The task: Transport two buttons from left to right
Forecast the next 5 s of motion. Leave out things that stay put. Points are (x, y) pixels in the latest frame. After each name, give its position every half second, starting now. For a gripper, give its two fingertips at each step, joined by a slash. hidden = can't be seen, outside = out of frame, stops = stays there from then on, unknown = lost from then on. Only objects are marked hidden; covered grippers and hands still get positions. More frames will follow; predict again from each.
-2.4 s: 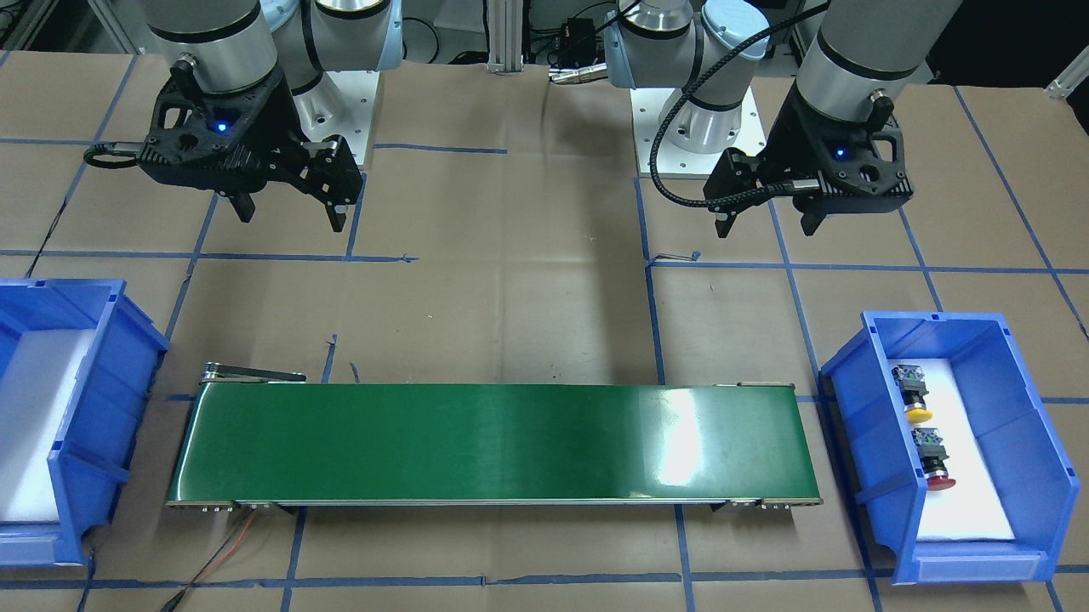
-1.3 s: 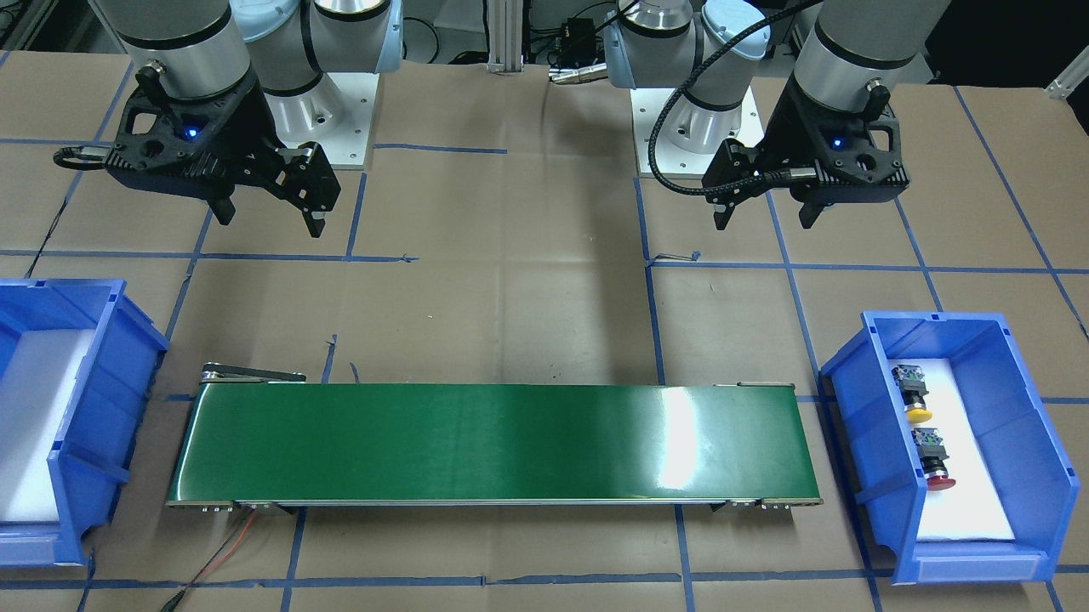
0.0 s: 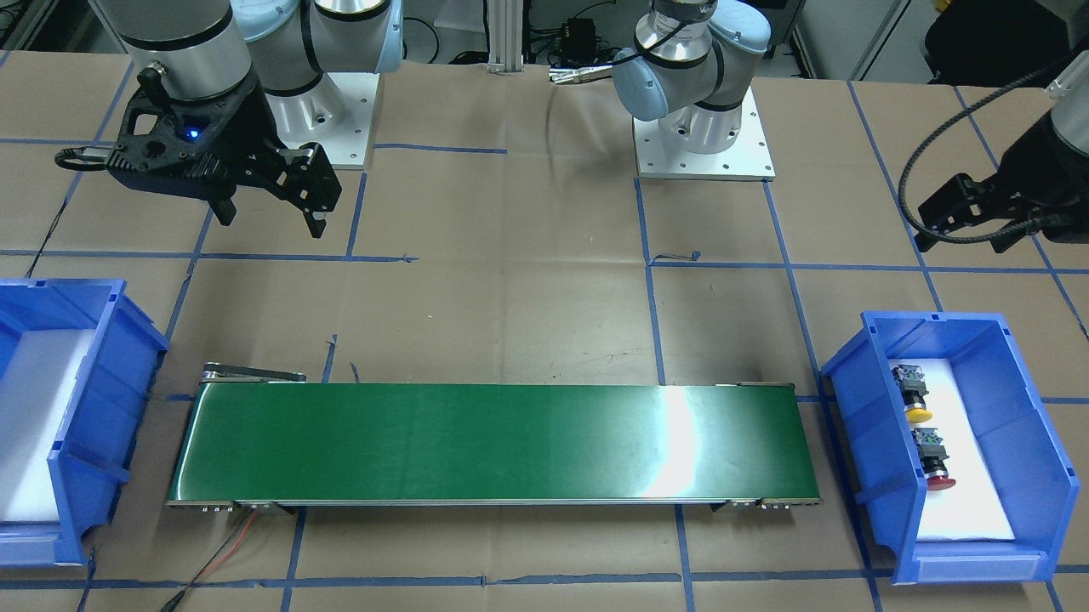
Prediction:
yellow push button: (912, 391) (912, 391) (912, 391) (912, 391) (912, 391) (916, 393) (921, 396) (940, 384) (960, 372) (918, 378) (793, 406)
robot's left gripper: (991, 249)/(920, 248) (1007, 299)/(939, 299) (1002, 360)/(937, 360) (969, 385)/(908, 383) (943, 388)/(887, 388) (938, 389)/(888, 389) (926, 395)/(902, 395) (962, 390)/(935, 390) (990, 361)/(962, 361) (928, 368)/(897, 367) (784, 387)/(754, 389)

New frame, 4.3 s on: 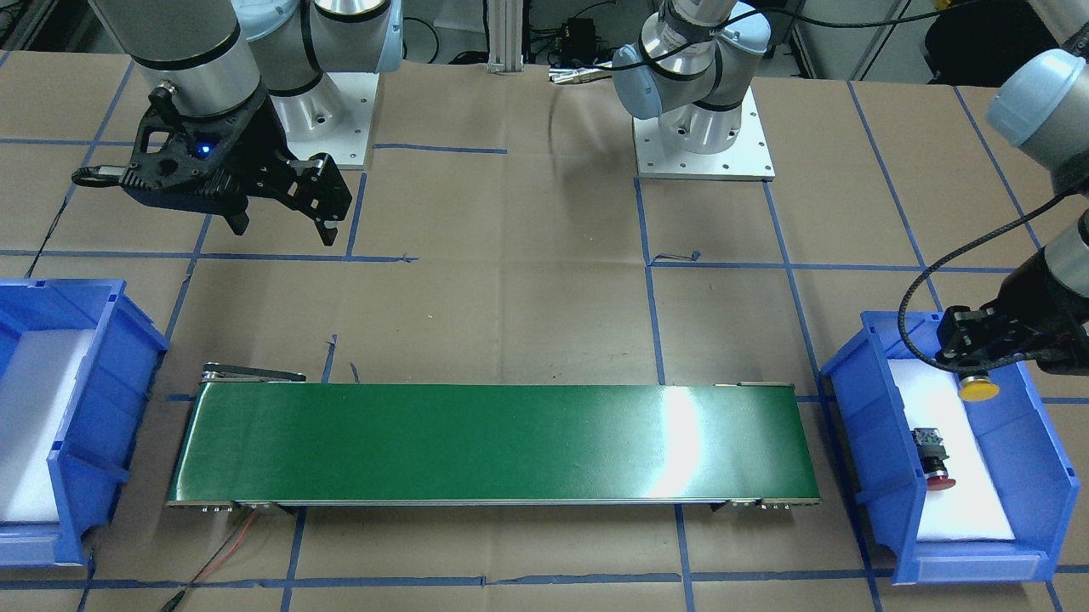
yellow push button: (972, 365) (847, 394) (721, 422) (701, 428) (681, 433) (662, 434) (643, 432) (625, 432) (607, 432) (590, 432) (572, 432)
robot's left gripper: (969, 364)/(939, 363) (844, 374)/(814, 375) (733, 414)/(704, 416) (711, 422)/(682, 423) (744, 419)/(677, 423) (800, 388)/(726, 395) (909, 392)/(834, 395) (1010, 393)/(940, 392) (1018, 416)/(950, 412) (994, 444)/(930, 440) (967, 455)/(906, 451)

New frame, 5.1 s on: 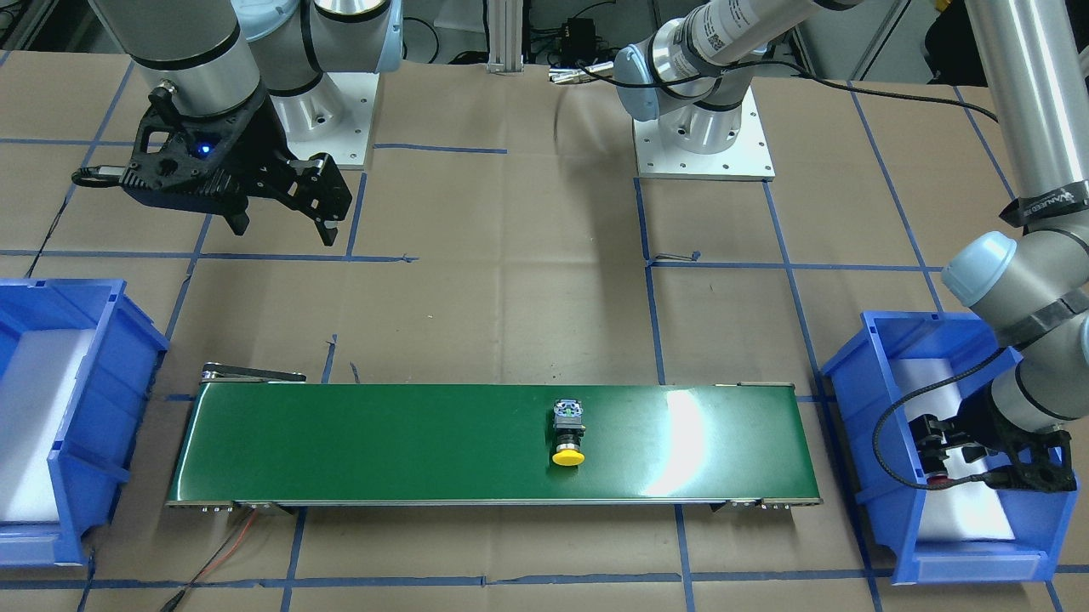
yellow push button: (567, 432) (549, 432) (532, 432) (516, 432) (499, 432) (481, 432) (463, 432) (445, 432) (427, 432) (409, 432) (391, 432)
red push button: (932, 457) (937, 460) (967, 436) (1001, 408) (968, 398) (884, 401) (800, 404) (761, 417) (741, 430) (726, 430) (710, 430)
robot's left gripper: (963, 457)/(902, 454) (954, 461)/(909, 460) (964, 459)/(935, 459) (1006, 415)/(974, 414) (1008, 391)/(975, 390) (906, 398)/(872, 399) (805, 400)/(771, 399) (768, 417)/(737, 416) (766, 432)/(730, 431) (807, 425)/(737, 424) (827, 331)/(751, 331)
robot's right gripper: (329, 239)/(248, 229) (329, 240)/(248, 230) (330, 243)/(249, 233) (329, 244)/(249, 234) (330, 244)/(249, 234) (329, 244)/(249, 234) (329, 244)/(248, 234) (331, 299)/(251, 289) (332, 387)/(252, 377) (358, 439)/(283, 431) (393, 449)/(323, 441)

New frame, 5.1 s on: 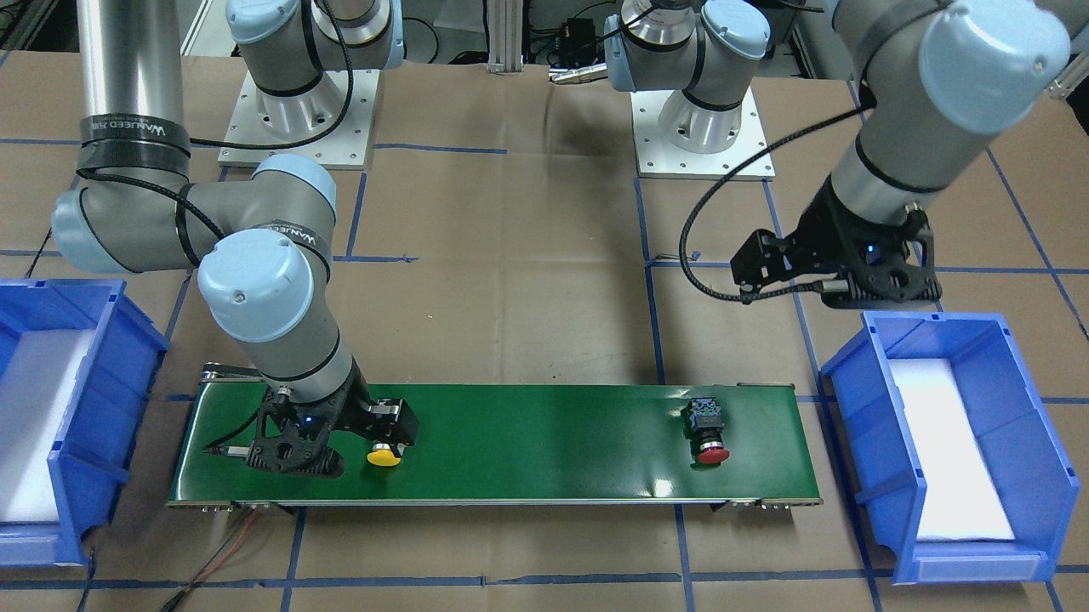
yellow push button: (386, 432) (372, 432) (356, 433) (223, 432) (17, 419) (19, 385) (20, 352) (40, 362) (60, 372) stops
red push button: (706, 430) (692, 430) (681, 430) (667, 430) (647, 430) (632, 430) (616, 430) (599, 430) (582, 430) (565, 430) (549, 430)
robot's left gripper: (823, 297)/(745, 297) (810, 229)/(731, 228) (809, 229)/(730, 228) (809, 230)/(730, 229) stops
robot's right gripper: (398, 449)/(328, 441) (401, 446)/(336, 439) (378, 425)/(346, 425) (250, 437)/(212, 440) (18, 407)/outside (5, 365)/outside (51, 350)/(17, 355) (75, 359)/(43, 364) (88, 363)/(49, 370) (66, 358)/outside outside

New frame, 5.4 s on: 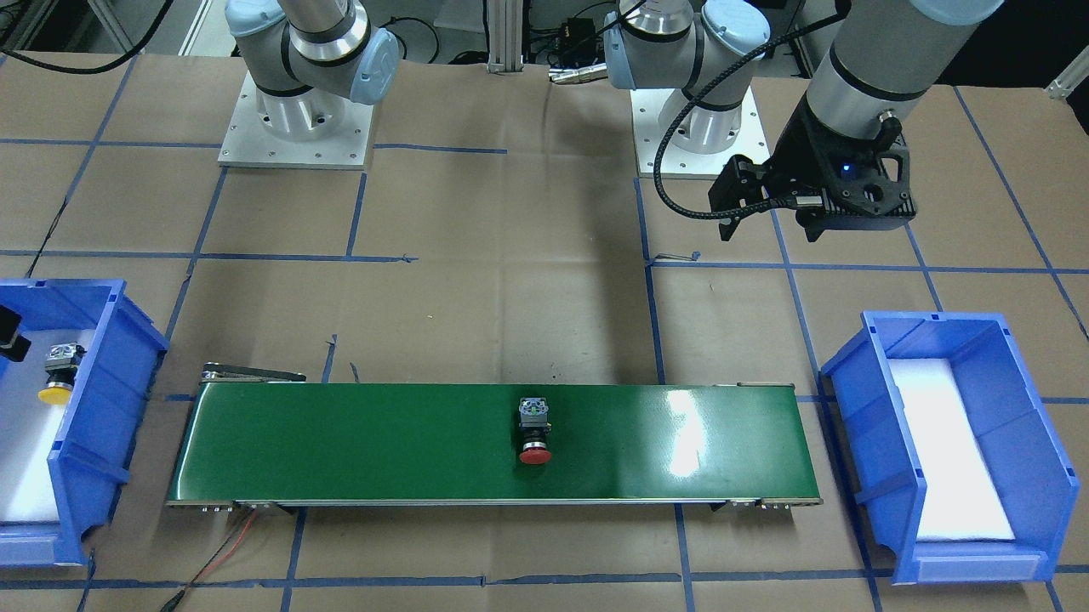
red push button: (534, 430) (518, 430) (502, 430) (485, 430) (466, 430) (446, 430) (427, 430) (409, 430) (390, 430) (373, 430) (358, 430)
robot's right gripper: (21, 352)/outside (107, 362)/(21, 349) (270, 363)/(186, 345) (305, 364)/(221, 347) (298, 370)/(212, 353) (294, 372)/(208, 355) (296, 372)/(210, 355) (312, 384)/(230, 368) (324, 406)/(245, 393) (350, 402)/(278, 393) (364, 413)/(295, 405)

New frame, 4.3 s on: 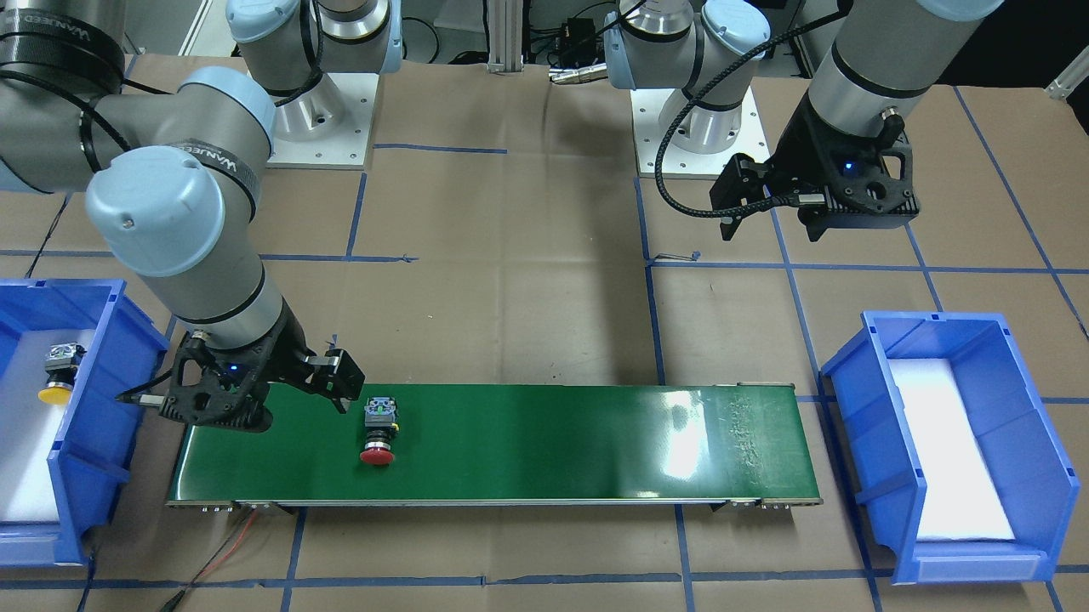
red push button: (379, 430) (365, 430) (343, 430) (306, 428) (269, 426) hidden hidden hidden hidden hidden (22, 447)
robot's right gripper: (343, 404)/(268, 395) (356, 406)/(286, 397) (371, 423)/(305, 415) (367, 429)/(312, 425) (309, 422)/(278, 421) (129, 424)/(90, 424) outside (19, 430)/outside (49, 428)/(16, 433) (59, 428)/(9, 434) (28, 419)/outside

